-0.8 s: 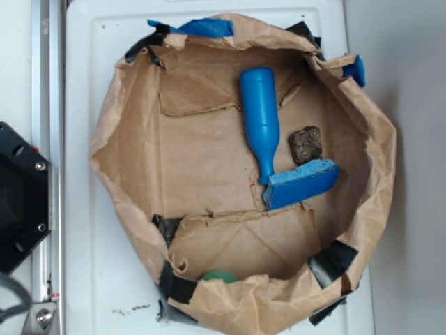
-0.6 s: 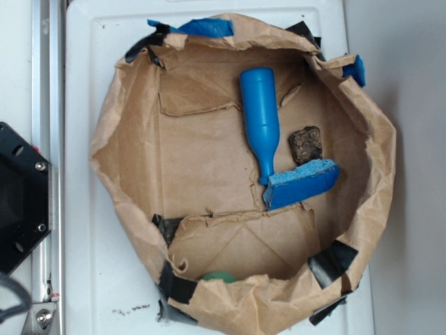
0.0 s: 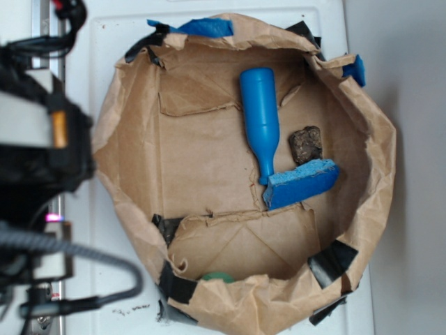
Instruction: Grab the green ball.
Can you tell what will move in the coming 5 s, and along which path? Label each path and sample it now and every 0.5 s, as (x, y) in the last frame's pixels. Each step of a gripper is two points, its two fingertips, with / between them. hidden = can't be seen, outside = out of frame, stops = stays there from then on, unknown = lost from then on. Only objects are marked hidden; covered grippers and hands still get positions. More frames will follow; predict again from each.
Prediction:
blue sponge: (301, 184) (301, 184) (301, 184) (301, 184) (301, 184) (301, 184) (301, 184) (301, 184) (301, 184) (307, 205) (308, 220)
robot's right gripper: (70, 142)/(68, 253) (161, 141)/(162, 241) (229, 132)/(228, 220) (265, 168)/(238, 238) (263, 170)/(228, 239) (275, 181)/(224, 235) (289, 195)/(218, 232) (299, 191)/(230, 208) (273, 207)/(208, 215) (252, 265)/(185, 258) (246, 276)/(181, 265)

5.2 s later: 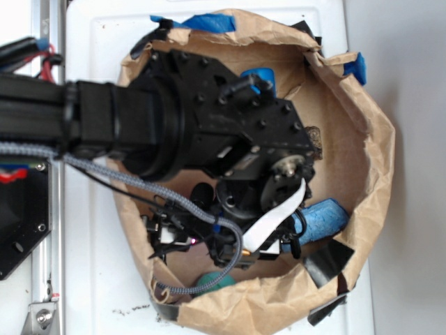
green ball: (215, 289) (215, 289) (215, 289) (215, 289) (214, 289) (215, 290) (221, 289) (221, 286) (217, 281) (204, 244) (203, 202)
robot's right gripper: (246, 276)/(181, 265) (247, 277)/(182, 266) (260, 287)/(195, 273) (261, 290)/(196, 276) (246, 305)/(182, 287) (239, 325)/(177, 301) (245, 324)/(191, 304) (239, 322)/(197, 305) (233, 292)/(197, 290) (210, 252)/(182, 270) (197, 202)/(185, 234)

